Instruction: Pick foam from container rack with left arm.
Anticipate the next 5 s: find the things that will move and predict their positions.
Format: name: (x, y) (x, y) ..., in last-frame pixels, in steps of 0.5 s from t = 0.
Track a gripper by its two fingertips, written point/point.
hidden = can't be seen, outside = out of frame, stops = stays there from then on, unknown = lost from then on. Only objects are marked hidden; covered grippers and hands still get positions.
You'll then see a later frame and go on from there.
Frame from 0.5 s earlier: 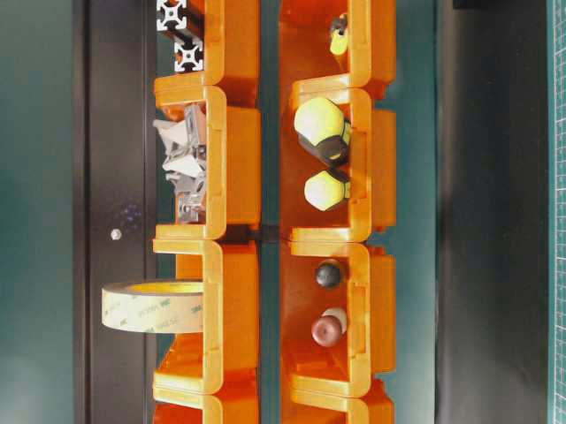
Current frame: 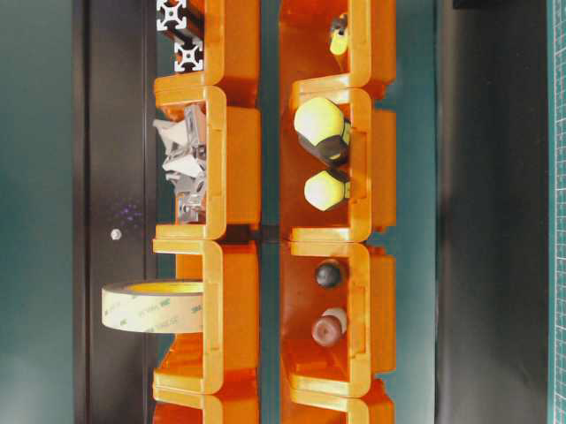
roll of foam tape: (166, 306) (166, 306) (166, 306) (166, 306) (166, 306) (154, 300) (124, 285) (63, 266) (76, 258) (240, 280) (376, 308)
black robot gripper: outside outside outside (47, 321)/(116, 360) (72, 292)/(138, 340) (78, 268)/(136, 318) (54, 254)/(97, 292) (40, 246)/(74, 276) outside (165, 241)/(196, 270) (355, 285)/(387, 309)

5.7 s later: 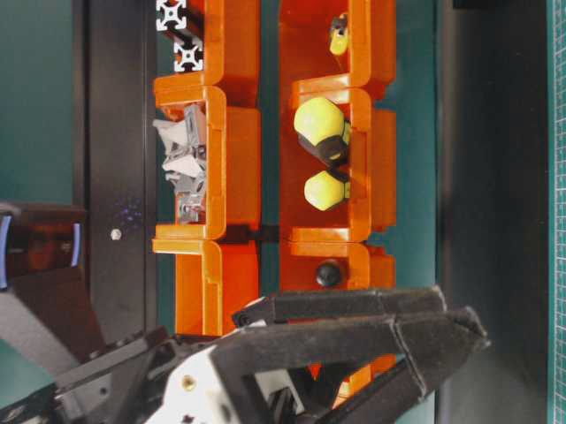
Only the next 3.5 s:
black robot gripper: (440, 295)/(486, 337) (398, 320)/(436, 350) (217, 411)/(242, 422) outside outside outside outside outside

